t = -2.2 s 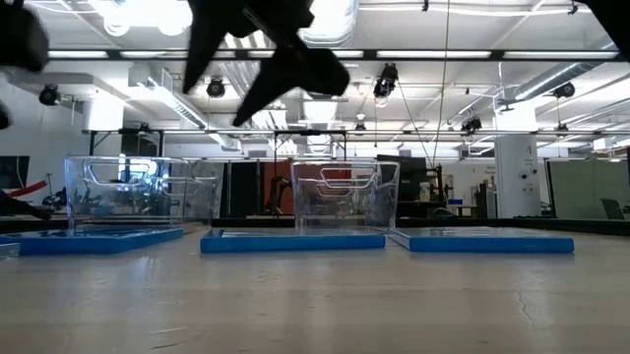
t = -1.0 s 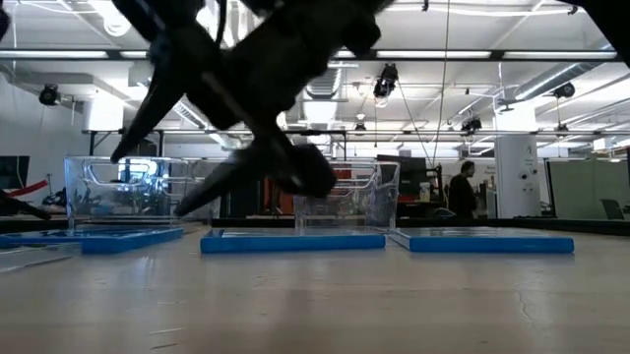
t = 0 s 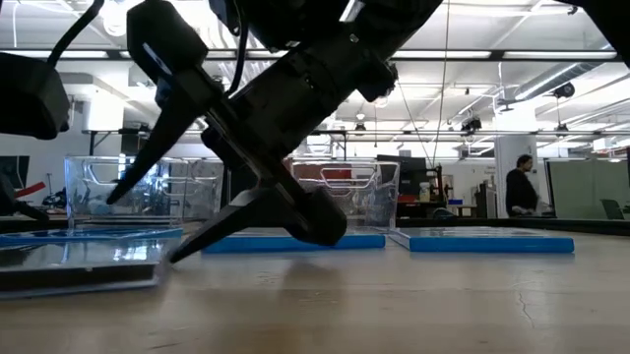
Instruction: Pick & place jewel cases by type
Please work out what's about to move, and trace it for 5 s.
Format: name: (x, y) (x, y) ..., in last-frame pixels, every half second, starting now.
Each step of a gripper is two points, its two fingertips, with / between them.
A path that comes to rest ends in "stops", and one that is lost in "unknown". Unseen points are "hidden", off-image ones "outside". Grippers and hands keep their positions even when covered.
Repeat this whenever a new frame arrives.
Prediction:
clear jewel case with black spine: (74, 267) (76, 268) (78, 268) (73, 262) (57, 195) (51, 156) (60, 169) (68, 163) (73, 90) (143, 83) (149, 127)
robot's right gripper: (109, 192)/(161, 242) (83, 53)/(125, 121) (171, 200)/(221, 236) (118, 222)/(172, 265) (81, 79)/(126, 140) (48, 85)/(96, 151) (44, 99)/(87, 159) (92, 161)/(100, 171) (99, 83)/(104, 90) (179, 79)/(182, 82) (157, 109)/(158, 112)

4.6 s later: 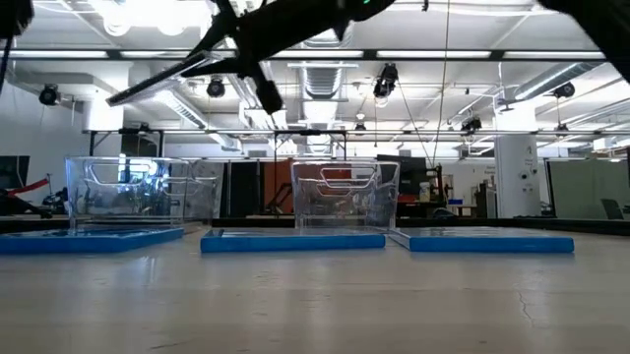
clear jewel case with black spine: (162, 81) (144, 144) (143, 172) (137, 203) (133, 215) stops
blue disc case: (84, 239) (84, 239) (84, 239) (84, 239) (84, 239) (84, 239) (84, 239) (90, 240) (98, 241) (92, 245) (85, 251)
blue disc case: (293, 240) (293, 240) (293, 240) (293, 240) (293, 240) (293, 240) (293, 240) (293, 240) (293, 240) (303, 241) (312, 242)
robot's left gripper: outside outside outside outside outside outside outside/(7, 225) (4, 262)/(22, 255) (37, 255)/(53, 246) (11, 264)/(29, 255) outside/(3, 261)
robot's right gripper: (178, 70)/(180, 74) (155, 131)/(157, 134) (155, 141)/(161, 157) (184, 134)/(202, 155) (224, 108)/(244, 129) (170, 128)/(194, 157) (149, 158)/(173, 191) (144, 164)/(171, 198) (146, 196)/(176, 227) (137, 202)/(174, 236) (119, 224)/(172, 264)

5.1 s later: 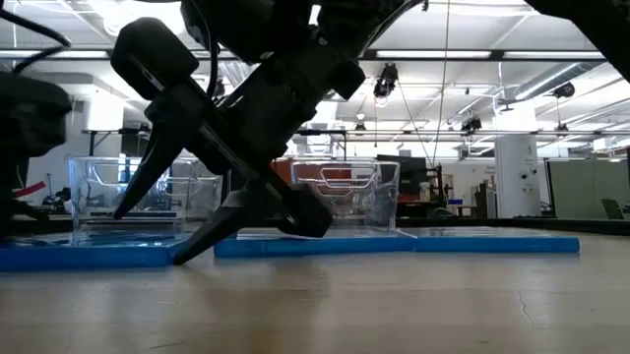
blue disc case: (85, 252) (81, 259) (65, 252) (86, 216) (108, 181) (234, 84) (290, 110) (324, 132) (333, 157) (325, 190) (322, 205)
blue disc case: (313, 242) (313, 242) (312, 242) (306, 242) (301, 243) stops
clear plastic bin: (345, 197) (345, 197) (345, 197) (345, 197) (345, 197) (345, 197) (345, 197) (345, 197) (339, 197) (317, 197) (317, 197)
robot's left gripper: outside outside outside outside outside (71, 74)/(73, 54) (100, 38)/(100, 18) (135, 53)/(138, 36) (131, 60)/(135, 45) stops
robot's right gripper: (119, 224)/(172, 264) (163, 235)/(218, 265) (69, 216)/(131, 265) (34, 109)/(86, 169) (85, 158)/(86, 160) (269, 63)/(269, 63) (313, 107)/(313, 107) (327, 123)/(327, 123) (342, 154)/(342, 154) (329, 175)/(339, 182) (370, 162)/(391, 164)

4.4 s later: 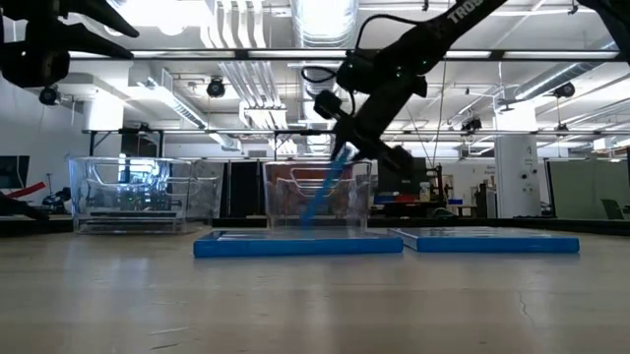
blue disc case: (326, 187) (323, 202) (319, 216) (317, 228) stops
blue disc case: (298, 243) (298, 243) (298, 243) (298, 243) (298, 243) (298, 243) (281, 244) (259, 246) (242, 219) (226, 185) (231, 164)
robot's left gripper: (128, 59)/(132, 44) (126, 60)/(130, 45) (125, 64)/(129, 48) (125, 48)/(127, 27) (117, 99)/(121, 76) (178, 191)/(186, 179) (183, 245)/(191, 238) (160, 277)/(166, 272) (114, 296)/(116, 295) (129, 291)/(133, 289) (147, 259)/(152, 256)
robot's right gripper: (325, 170)/(331, 174) (352, 169)/(375, 176) (359, 125)/(382, 135) (354, 133)/(391, 152) (333, 200)/(374, 209) (331, 208)/(365, 213) (350, 235)/(380, 239) (334, 236)/(363, 249) (257, 104)/(282, 143) (221, 95)/(249, 136) (244, 128)/(261, 147)

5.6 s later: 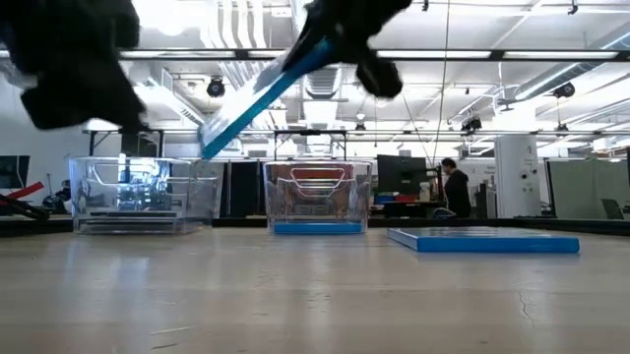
blue disc case: (266, 98) (301, 117) (318, 140) (315, 168) (316, 183) (313, 219) stops
blue disc case: (483, 240) (483, 240) (483, 240) (483, 240) (483, 240) (483, 240) (483, 240) (483, 240) (483, 240) (483, 240) (415, 243)
robot's left gripper: (137, 140)/(140, 128) (135, 28)/(134, 6) (146, 35)/(146, 15) (165, 46)/(167, 29) (164, 46)/(166, 29) (158, 44)/(159, 26) (154, 42)/(154, 24) (138, 43)/(136, 23) (134, 44)/(133, 23) (145, 70)/(147, 52) (183, 126)/(188, 115)
robot's right gripper: (281, 77)/(282, 78) (335, 89)/(336, 90) (350, 137)/(351, 138) (336, 147)/(336, 149) (337, 155)/(342, 153) (314, 154)/(324, 151) (334, 138)/(352, 136) (453, 179)/(456, 175) (509, 191)/(542, 188) (525, 230)/(565, 226) (484, 239)/(519, 242)

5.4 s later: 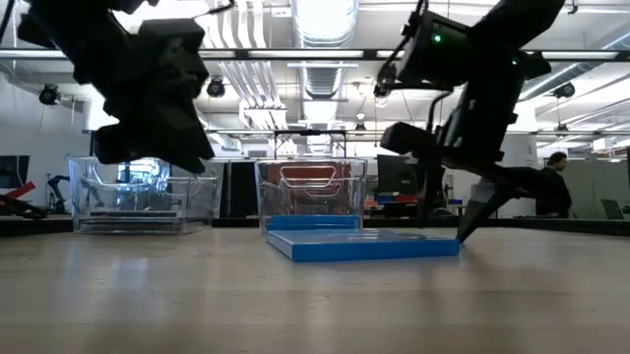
blue disc case: (360, 245) (360, 245) (329, 245) (288, 217) (275, 200) (269, 182) (262, 140) (283, 127) (314, 146) (310, 173) (307, 205)
robot's left gripper: (200, 174)/(207, 163) (208, 222)/(215, 212) (214, 268)/(221, 257) (197, 283)/(203, 274) (189, 289)/(194, 281) (209, 252)/(215, 244) (172, 185)/(174, 174) (150, 52)/(151, 33) (149, 20)/(148, 0) (159, 7)/outside (156, 4)/outside
robot's right gripper: (424, 233)/(459, 244) (387, 243)/(422, 261) (349, 223)/(380, 248) (316, 181)/(343, 213) (285, 128)/(310, 167) (297, 145)/(307, 158) (297, 123)/(299, 128) (295, 94)/(297, 97) (331, 117)/(334, 119) (321, 157)/(323, 159) (321, 156)/(341, 173)

